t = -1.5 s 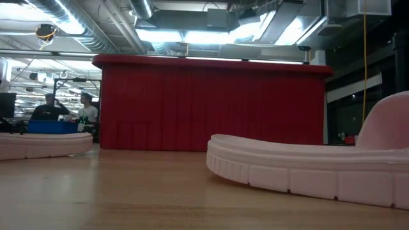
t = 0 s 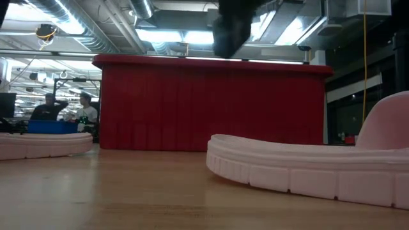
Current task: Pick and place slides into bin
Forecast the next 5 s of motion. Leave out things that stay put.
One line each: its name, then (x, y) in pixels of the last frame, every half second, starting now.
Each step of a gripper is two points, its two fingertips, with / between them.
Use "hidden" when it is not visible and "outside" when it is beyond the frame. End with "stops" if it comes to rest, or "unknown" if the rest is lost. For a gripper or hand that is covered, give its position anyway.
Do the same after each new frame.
pink slide sandal: (332, 163) (332, 163) (332, 163) (333, 163) (336, 166) (336, 107) (336, 47) (302, 18) (249, 4) hidden hidden
robot's left gripper: outside (380, 47)/outside (361, 86)/(392, 50) (369, 90)/(402, 51) outside outside outside outside outside outside outside

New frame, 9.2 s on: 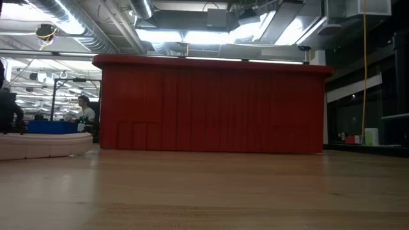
pink slide sandal: hidden (199, 8) (211, 16) (223, 25) (233, 32) hidden hidden hidden hidden hidden hidden
robot's left gripper: outside outside outside outside outside outside outside outside (173, 2)/(173, 2) (172, 8)/(172, 8) (173, 13)/(173, 13)
robot's right gripper: outside outside outside outside (240, 14)/(240, 14) (234, 55)/(234, 55) (229, 71)/(229, 71) (229, 79)/(229, 79) (223, 91)/(223, 91) (227, 94)/(227, 94) (226, 99)/(226, 99)

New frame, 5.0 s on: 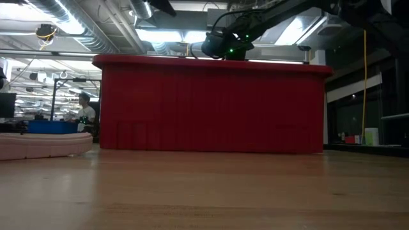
robot's left gripper: (173, 13)/(173, 13) (173, 13)/(173, 13) (176, 9)/(176, 9) (177, 7)/(177, 7) (177, 7)/(177, 7) (163, 2)/(163, 2) outside outside outside outside (29, 28)/(12, 11)
robot's right gripper: (226, 99)/(226, 99) (225, 102)/(225, 102) (222, 110)/(222, 109) (219, 111)/(220, 108) (220, 110)/(222, 106) (220, 87)/(222, 85) (216, 66)/(216, 66) (212, 31)/(212, 31) outside (236, 8)/(236, 8) outside

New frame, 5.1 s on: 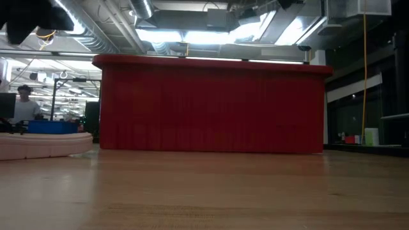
pink slide sandal: (41, 146) (41, 146) (41, 146) (36, 145) (32, 145) (36, 121) (53, 62) (78, 17) (127, 11) (142, 8) (137, 7)
robot's left gripper: (17, 42)/outside (5, 60)/outside outside outside outside outside outside outside outside outside outside

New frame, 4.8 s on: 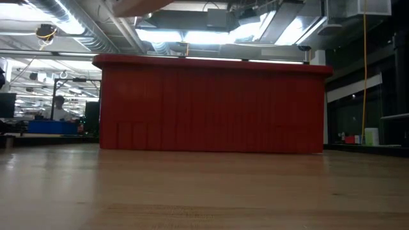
pink slide sandal: (139, 7) (135, 8) (132, 7) (130, 6) (128, 4) (134, 10) (146, 6) (186, 9) (224, 15) (240, 38) (246, 65)
robot's right gripper: outside outside outside outside outside outside outside outside outside (243, 15)/(243, 15) (241, 47)/(241, 47)

